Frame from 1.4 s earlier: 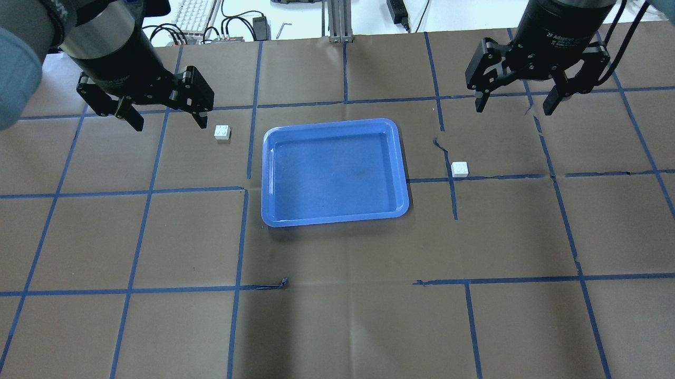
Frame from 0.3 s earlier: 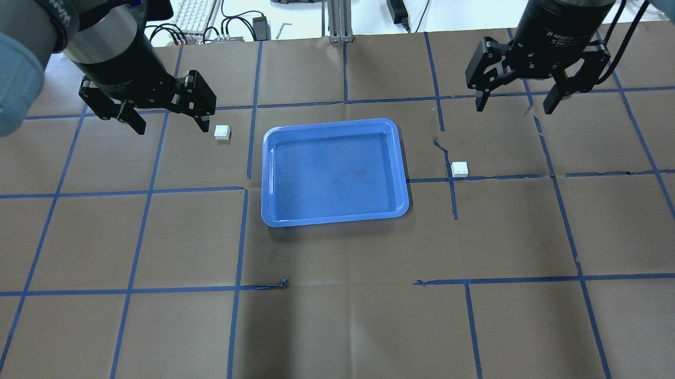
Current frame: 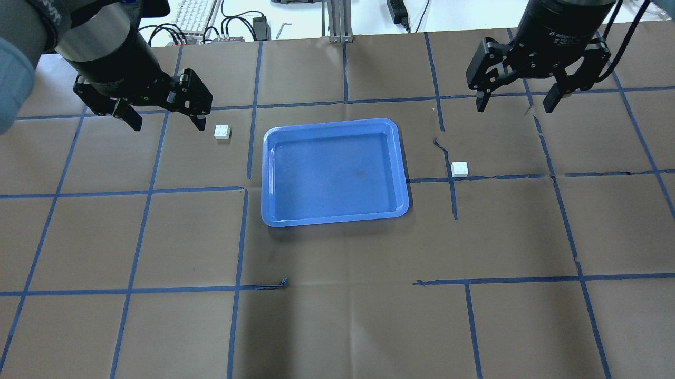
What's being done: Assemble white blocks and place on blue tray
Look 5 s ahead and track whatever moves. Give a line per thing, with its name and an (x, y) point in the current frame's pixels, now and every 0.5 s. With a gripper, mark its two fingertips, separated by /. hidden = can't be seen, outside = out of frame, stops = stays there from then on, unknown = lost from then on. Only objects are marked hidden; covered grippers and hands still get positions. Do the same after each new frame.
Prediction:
white block: (223, 133) (223, 133) (223, 133) (223, 133) (223, 130) (223, 128) (236, 127) (288, 135) (311, 161) (316, 164) (319, 165)
robot's left gripper: (141, 126)/(201, 126) (141, 116)/(195, 117) (167, 101)/(209, 101) (192, 113)/(227, 115) (201, 126)/(233, 129) (209, 132)/(229, 134) (223, 124)/(235, 127) (278, 134)/(288, 143) (300, 161)/(304, 173) (308, 161)/(311, 174) (314, 165)/(316, 180)
robot's right gripper: (481, 108)/(543, 109) (488, 119)/(540, 103) (499, 122)/(523, 86) (519, 115)/(515, 75) (500, 132)/(490, 94) (475, 164)/(469, 129) (468, 179)/(461, 145) (469, 185)/(462, 153) (467, 187)/(461, 157) (465, 183)/(460, 160) (463, 175)/(461, 163)

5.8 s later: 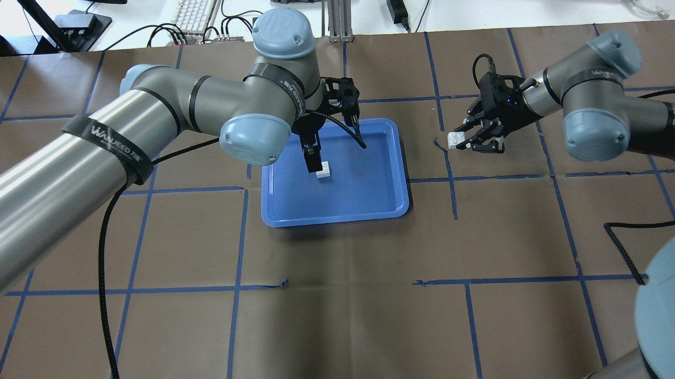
white block: (456, 139) (403, 138) (358, 151) (349, 159) (341, 167) (338, 167) stops
robot's left gripper: (308, 133)/(314, 170) (265, 122)/(279, 163) (194, 122)/(227, 155) (170, 122)/(208, 152) (161, 120)/(200, 150) (158, 120)/(198, 150) (156, 120)/(196, 149) (145, 123)/(199, 136) (139, 128)/(199, 127) stops
robot's right gripper: (457, 148)/(456, 135) (404, 145)/(403, 132) (359, 157)/(359, 143) (346, 168)/(345, 155) (342, 174)/(341, 161) (336, 173)/(336, 161) stops

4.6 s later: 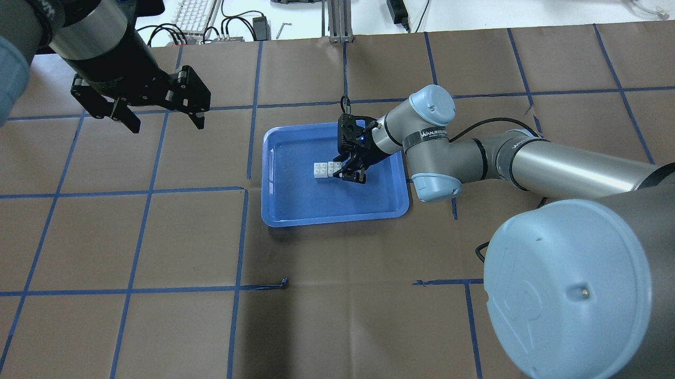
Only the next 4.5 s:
robot's right gripper: (336, 175)/(336, 163) (336, 177)/(336, 161) (335, 176)/(336, 160) (335, 172)/(335, 155) (335, 173)/(337, 152) (344, 173)/(350, 142) (373, 169)/(392, 141) (406, 152)/(440, 130) (461, 130)/(510, 119) (476, 127)/(533, 122)

